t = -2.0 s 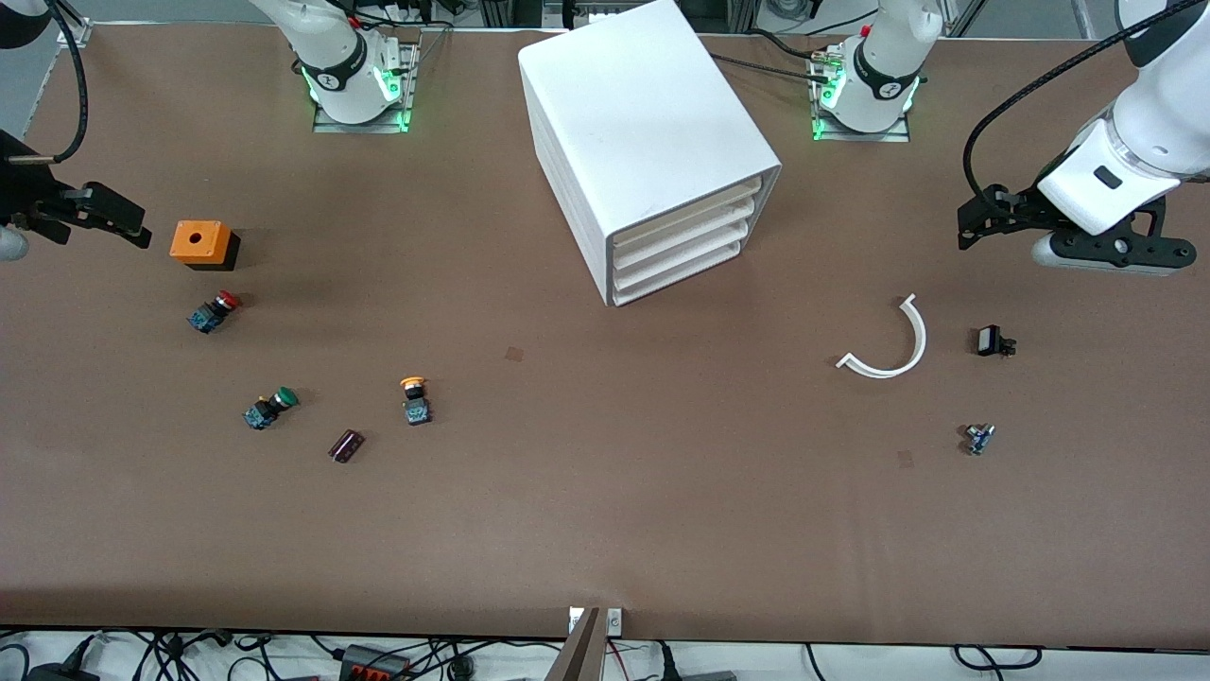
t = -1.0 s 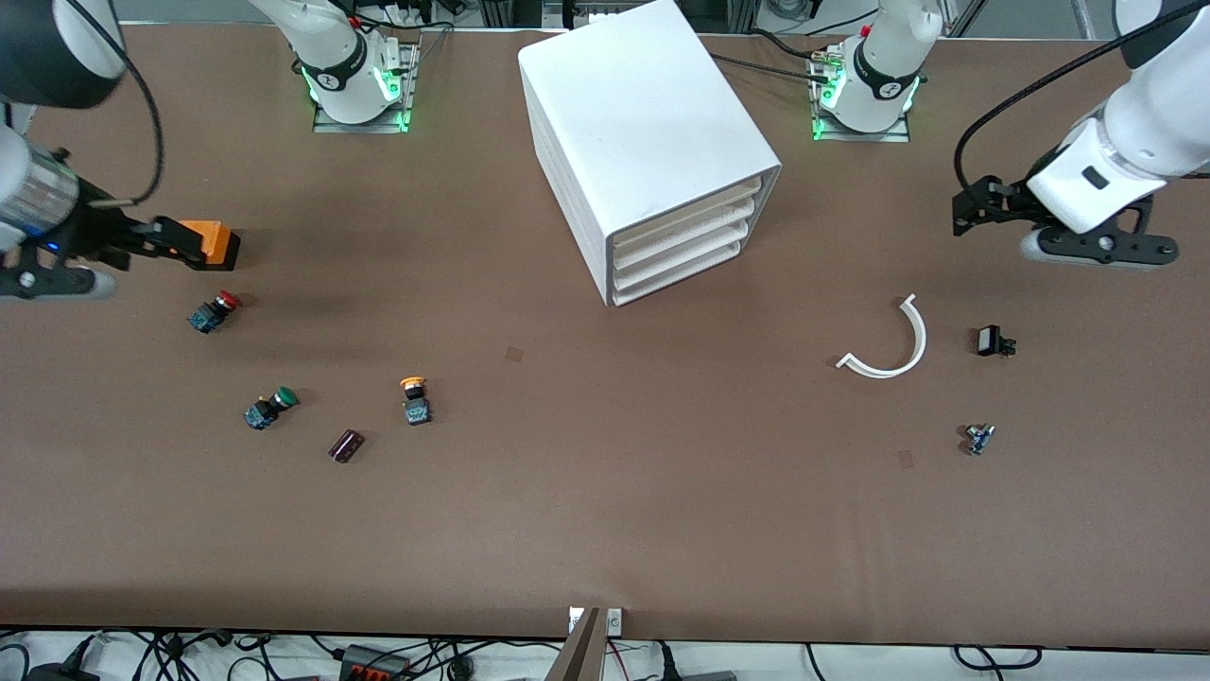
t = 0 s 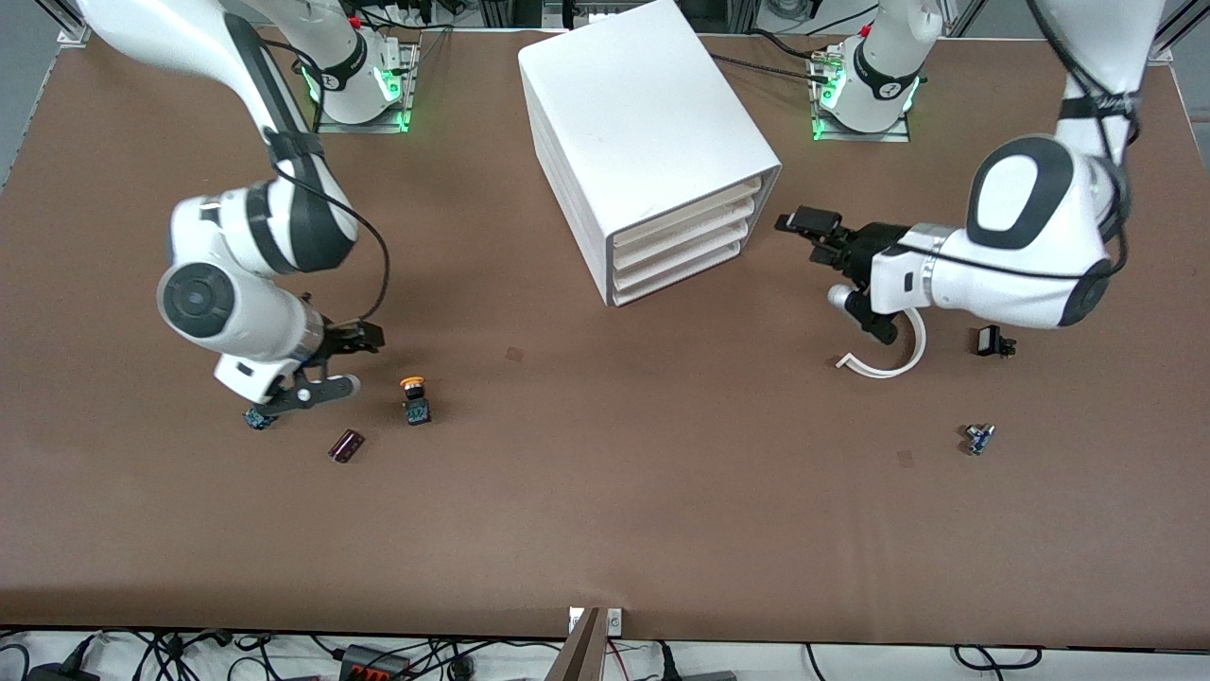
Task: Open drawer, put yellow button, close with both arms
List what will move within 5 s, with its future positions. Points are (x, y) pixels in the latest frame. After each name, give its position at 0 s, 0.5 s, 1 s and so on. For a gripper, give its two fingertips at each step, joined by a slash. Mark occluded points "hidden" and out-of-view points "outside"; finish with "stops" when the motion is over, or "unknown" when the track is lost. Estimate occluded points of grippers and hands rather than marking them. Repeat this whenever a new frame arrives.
yellow button: (416, 399) (416, 399) (416, 399) (416, 399) (415, 405) hidden hidden (520, 348) (589, 308) (659, 278) (696, 271)
white drawer: (658, 140) (658, 140) (658, 140) (658, 140) (658, 140) (658, 148) (668, 175) (692, 222) (698, 233) stops
robot's left gripper: (776, 224)/(806, 254) (740, 233)/(754, 260) (725, 210)/(731, 237) (713, 202)/(715, 228) (700, 202)/(699, 214) (700, 205)/(700, 210) (710, 245)/(710, 249) (742, 285)/(742, 290) (775, 304)/(785, 321) (813, 302)/(851, 306) (851, 312)/(910, 312)
robot's right gripper: (318, 363)/(373, 350) (363, 397)/(415, 382) (387, 410)/(435, 396) (396, 412)/(433, 401) (403, 419)/(425, 412) (394, 423)/(419, 415) (409, 402)/(437, 391) (493, 363)/(521, 348) (568, 318)/(595, 303) (657, 284)/(684, 270) (689, 276)/(714, 264)

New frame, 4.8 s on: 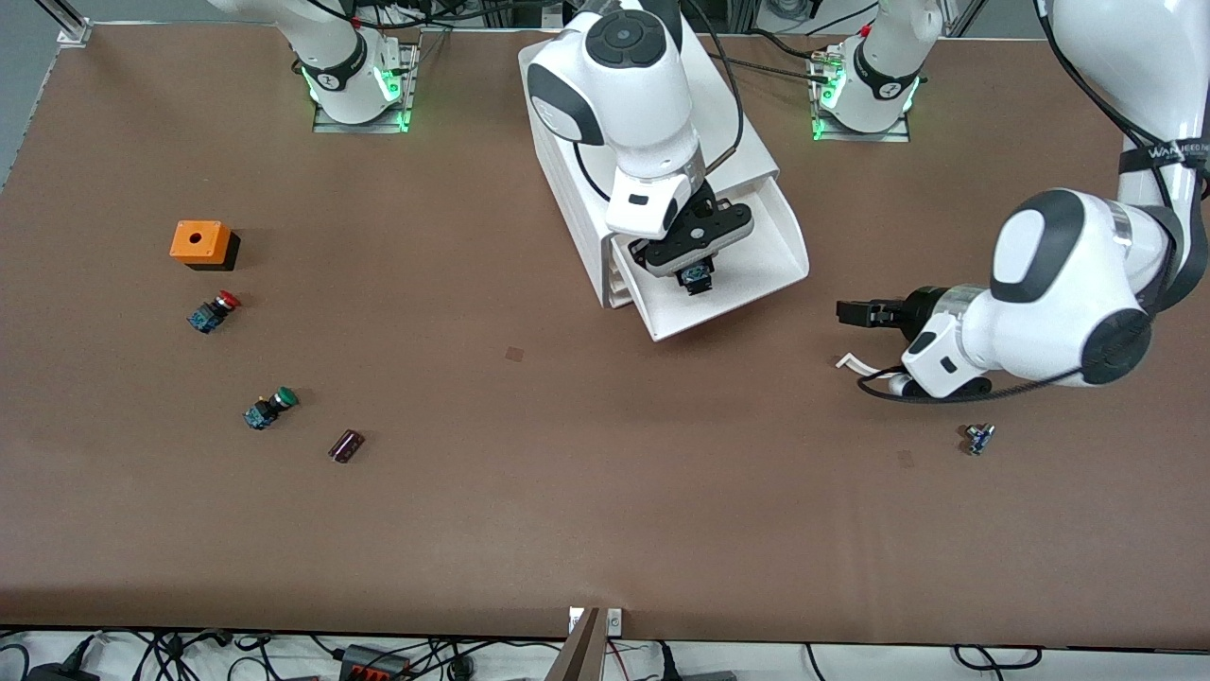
yellow button: (696, 270) (697, 271) (698, 272) (699, 272) (699, 270) (698, 268) (692, 257) (675, 227) hidden hidden hidden
white drawer: (698, 233) (698, 233) (698, 233) (698, 233) (698, 233) (698, 233) (692, 220) (672, 179) (663, 157) (656, 142) (656, 142)
robot's left gripper: (840, 307)/(892, 306) (870, 328)/(930, 326) (864, 343)/(923, 341) (862, 346)/(921, 342) (820, 358)/(877, 344) (738, 350)/(788, 334) (707, 318)/(757, 302) (685, 272)/(736, 257) (669, 249)/(720, 234) (665, 241)/(716, 225) (728, 276)/(785, 261)
robot's right gripper: (681, 282)/(707, 270) (688, 270)/(712, 258) (684, 272)/(708, 261) (669, 278)/(723, 252) (598, 292)/(664, 272) (401, 370)/(472, 363) (245, 365)/(317, 370) (126, 356)/(197, 364) (28, 303)/(108, 307) (37, 277)/(116, 280) (52, 254)/(129, 257)

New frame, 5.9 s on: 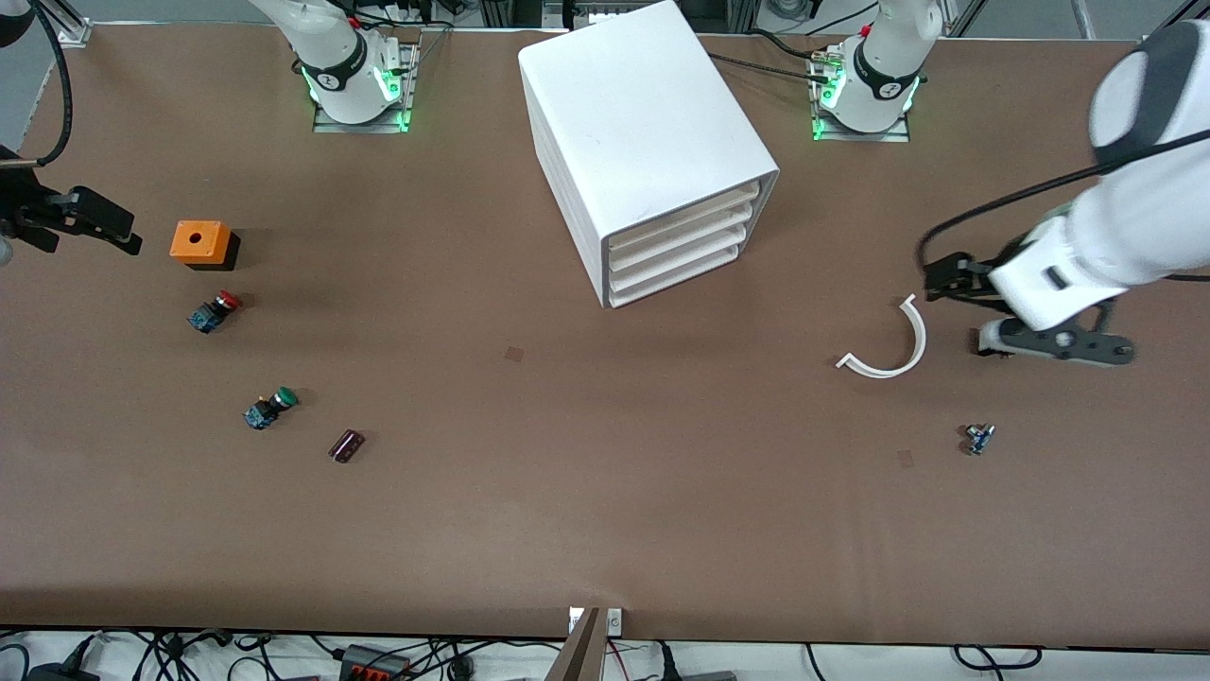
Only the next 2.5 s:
robot's left gripper: (930, 293)/(1001, 305) (1001, 278)/(1077, 286) (990, 266)/(1065, 275) stops

